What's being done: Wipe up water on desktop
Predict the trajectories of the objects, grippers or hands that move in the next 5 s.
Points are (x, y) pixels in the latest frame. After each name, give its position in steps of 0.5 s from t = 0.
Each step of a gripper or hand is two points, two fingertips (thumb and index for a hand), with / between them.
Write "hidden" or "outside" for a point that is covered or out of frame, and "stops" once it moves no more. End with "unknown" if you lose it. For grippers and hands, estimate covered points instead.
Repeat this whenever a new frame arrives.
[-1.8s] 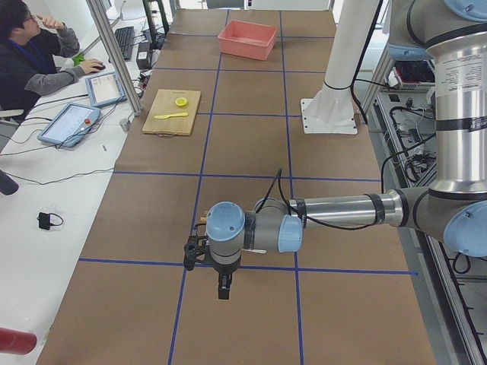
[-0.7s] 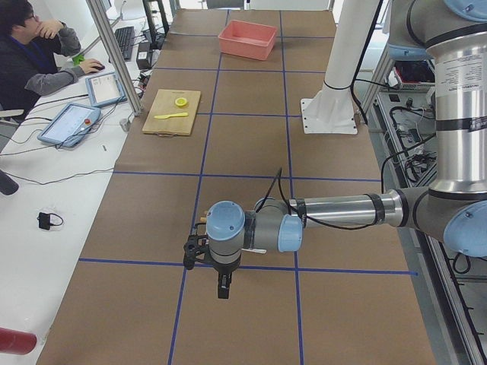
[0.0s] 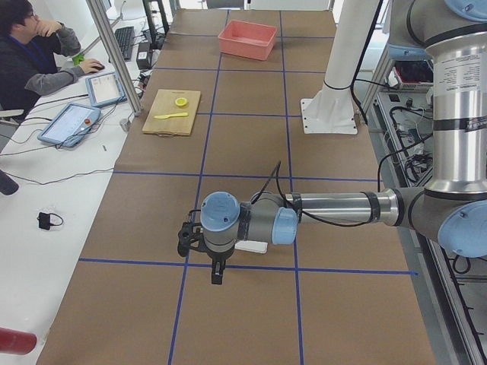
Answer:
robot's left gripper: (218, 277)/(222, 248) (206, 256)/(214, 228) (190, 234)/(200, 209) (202, 231)/(210, 206) (216, 231)/(221, 209) (219, 227)/(221, 215) (219, 226)/(222, 216) (220, 224)/(221, 219) (220, 221)/(220, 221) (219, 222)/(221, 216) (217, 233)/(221, 216)

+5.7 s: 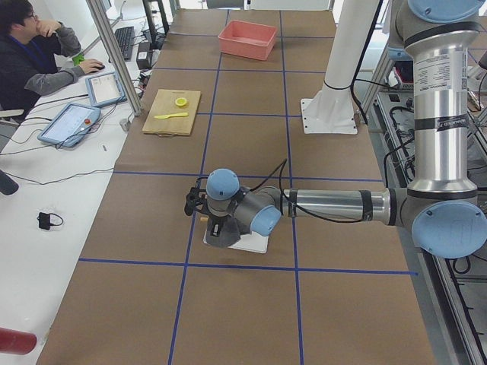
dark grey cloth: (226, 230) (226, 230) (226, 230) (226, 230) (226, 228) (226, 224) (223, 219) (219, 211) (212, 190) (205, 164) (200, 139)
hand on the left: (40, 30)/(36, 29) (40, 30)/(36, 29) (40, 30)/(36, 29) (40, 30)/(36, 29) (40, 29)/(35, 27) (40, 36)/(35, 34) (40, 52)/(36, 51) (37, 67)/(37, 69) (24, 68)/(24, 71) (21, 67)/(19, 71) (34, 75)/(31, 79)
hand on the right: (98, 70)/(104, 66) (98, 70)/(104, 66) (98, 70)/(104, 66) (98, 70)/(104, 66) (98, 70)/(104, 66) (97, 69)/(102, 65) (94, 67)/(98, 62) (81, 69)/(85, 64) (48, 75)/(53, 75) (30, 78)/(36, 83) (40, 77)/(46, 81)
robot's left gripper: (217, 232)/(220, 218) (217, 231)/(221, 217) (218, 230)/(222, 216) (219, 229)/(222, 217) (220, 223)/(220, 222) (222, 218)/(222, 217) (222, 208)/(222, 207) (218, 205)/(218, 204) (209, 183)/(209, 182) (198, 152)/(198, 151) (197, 128)/(197, 127)
robot's right gripper: (250, 11)/(248, 4) (250, 11)/(248, 4) (250, 11)/(249, 4) (250, 11)/(249, 4) (251, 11)/(249, 4) (250, 11)/(248, 4) (250, 11)/(248, 4) (249, 10)/(247, 4) (246, 9)/(243, 3) (240, 16)/(237, 10) (233, 26)/(228, 22)

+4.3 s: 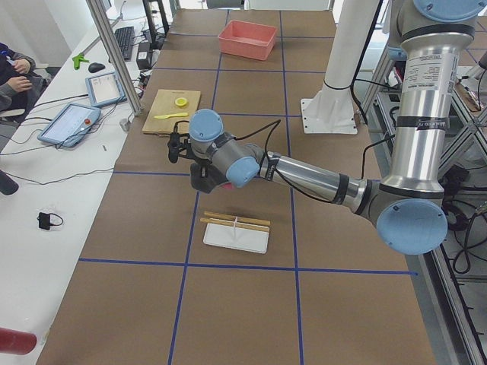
dark grey cloth: (208, 176) (203, 151) (201, 129) (205, 111) (214, 97) (226, 87) hidden hidden hidden (242, 83) (243, 79)
hand on the left: (15, 64)/(13, 68) (28, 71)/(25, 75) (37, 76)/(34, 81) (37, 76)/(34, 81) (30, 76)/(30, 82) (19, 75)/(23, 83) (12, 75)/(17, 83) (7, 76)/(11, 83) (4, 78)/(9, 83) (6, 81)/(12, 86) (7, 81)/(13, 86)
hand on the right: (25, 78)/(31, 84) (35, 77)/(41, 82) (42, 77)/(48, 81) (42, 77)/(49, 81) (37, 77)/(44, 82) (30, 79)/(37, 84) (23, 79)/(30, 85) (16, 79)/(22, 85) (12, 80)/(17, 85) (13, 81)/(18, 88) (14, 82)/(20, 88)
robot's left gripper: (203, 167)/(203, 165) (196, 139)/(196, 138) (197, 119)/(197, 118) (202, 100)/(201, 99) (211, 85)/(211, 84) (220, 78)/(220, 77) (232, 76)/(232, 74) (239, 70)/(239, 69) (239, 71)/(239, 70) (235, 77)/(235, 76) (237, 71)/(237, 70)
robot's right gripper: (244, 11)/(241, 5) (236, 20)/(232, 15) (231, 37)/(226, 32) (231, 56)/(225, 51) (235, 67)/(229, 61) (241, 74)/(232, 66) (241, 76)/(230, 65) (243, 79)/(232, 67) (245, 80)/(234, 68) stops

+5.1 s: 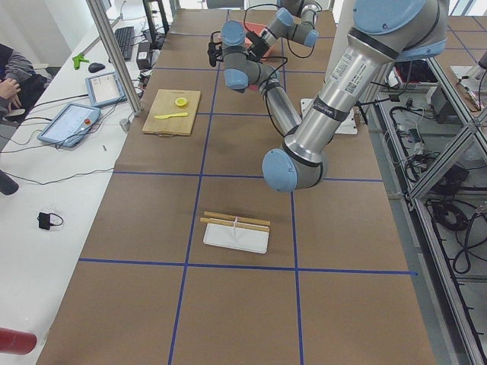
dark grey cloth: (243, 78) (243, 75) (242, 73) (241, 71) (241, 70) (241, 69) hidden hidden hidden (239, 91) (238, 89)
robot's left gripper: (237, 70)/(237, 69) (237, 66)/(237, 65) (237, 64)/(237, 63) (236, 61)/(236, 60) (235, 61)/(235, 60) (237, 59)/(236, 58) (237, 59)/(237, 58) (237, 58)/(237, 57) (233, 60)/(233, 57) (222, 74)/(223, 55) (201, 87)/(203, 65)
robot's right gripper: (246, 82)/(235, 70) (247, 83)/(236, 72) (247, 84)/(236, 72) (247, 83)/(236, 72) (245, 83)/(236, 73) (245, 83)/(236, 73) (242, 82)/(235, 74) (237, 78)/(237, 78) (237, 77)/(236, 77) (236, 76)/(235, 76) (232, 74)/(232, 73)

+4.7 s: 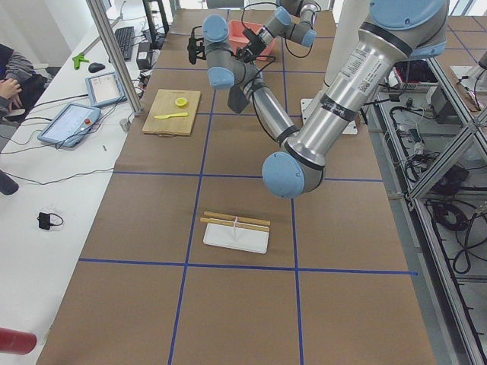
dark grey cloth: (239, 91) (237, 88) (236, 84) (235, 80) (232, 77) (229, 74) (227, 74) (226, 81) (225, 88) (224, 95) (224, 106)
robot's left gripper: (217, 80)/(217, 58) (190, 92)/(194, 70) (159, 116)/(172, 98) (152, 169)/(168, 153) (170, 237)/(185, 216) (184, 296)/(195, 265) stops
robot's right gripper: (235, 76)/(235, 75) (231, 73)/(231, 72) (229, 72)/(229, 71) (228, 71)/(228, 70) (229, 68)/(229, 68) (233, 66)/(233, 66) (228, 59)/(228, 58) (226, 58)/(226, 58) (227, 78)/(227, 78) (231, 103)/(231, 103) (232, 112)/(232, 112)

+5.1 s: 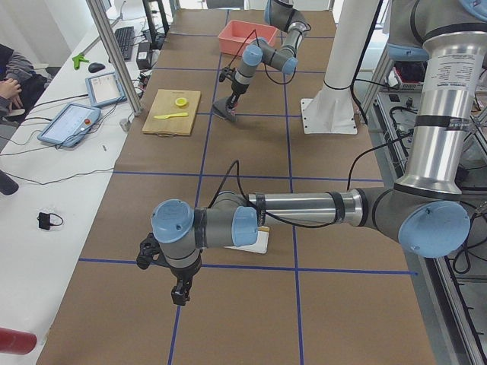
dark grey cloth: (224, 109) (225, 98) (226, 87) (227, 76) (229, 87) (232, 101) (237, 94) (242, 84) (243, 86) (244, 88) (243, 92)
robot's left gripper: (186, 298)/(197, 267) (185, 297)/(196, 266) (185, 297)/(196, 266) (185, 297)/(196, 266) (188, 295)/(196, 264) (201, 280)/(204, 249) stops
robot's right gripper: (231, 111)/(231, 111) (231, 86)/(231, 86) (234, 65)/(234, 65) (235, 71)/(235, 70) (238, 97)/(238, 96) (243, 106)/(243, 106) (246, 89)/(246, 89) (249, 67)/(249, 67) (248, 58)/(248, 58) (249, 78)/(249, 77) (251, 100)/(251, 100)

